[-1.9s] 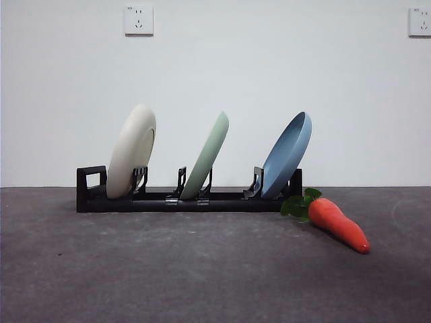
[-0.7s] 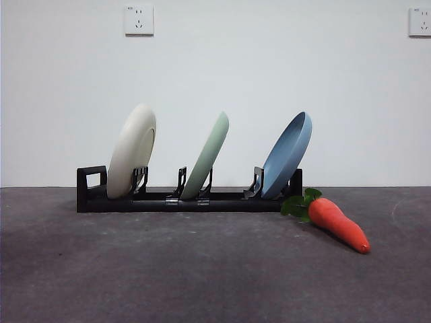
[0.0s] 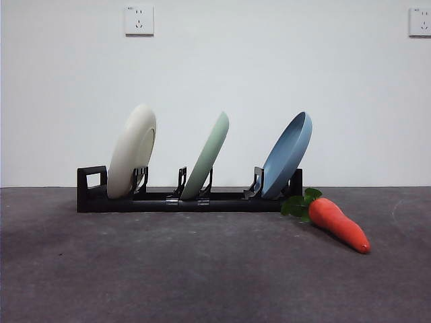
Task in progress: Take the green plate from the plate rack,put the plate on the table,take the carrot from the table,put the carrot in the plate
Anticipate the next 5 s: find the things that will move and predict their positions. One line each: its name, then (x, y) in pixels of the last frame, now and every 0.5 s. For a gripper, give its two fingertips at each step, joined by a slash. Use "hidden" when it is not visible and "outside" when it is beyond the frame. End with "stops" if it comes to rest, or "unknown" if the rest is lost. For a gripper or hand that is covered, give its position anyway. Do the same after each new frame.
green plate: (205, 155) (205, 155) (205, 155) (205, 155) (205, 153) (205, 78) (189, 111) (196, 227) (197, 233) stops
left gripper: outside outside (204, 114)/(244, 109) (208, 135)/(236, 135) (218, 135)/(228, 135) (220, 47)/(226, 47) (210, 107)/(215, 105) (199, 230)/(204, 238) (194, 215)/(221, 264) outside outside
right gripper: outside outside outside outside outside outside outside outside outside (330, 112)/(382, 143) (297, 206)/(348, 210)

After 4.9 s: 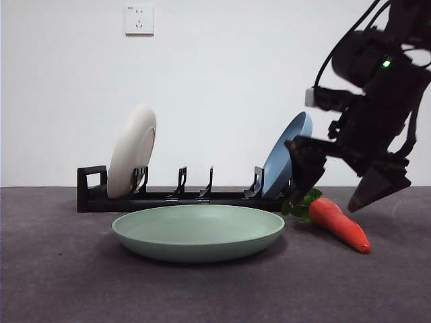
orange carrot with green leaves: (329, 219) (330, 219) (330, 217) (253, 188) (207, 195) (202, 219) stops
right gripper: (294, 205)/(349, 210) (309, 214)/(343, 211) (315, 216)/(340, 210) (240, 185)/(265, 182) (192, 173)/(229, 177) (210, 145)/(266, 166) (304, 45)/(356, 86) (356, 25)/(366, 36) (359, 28)/(364, 32) stops

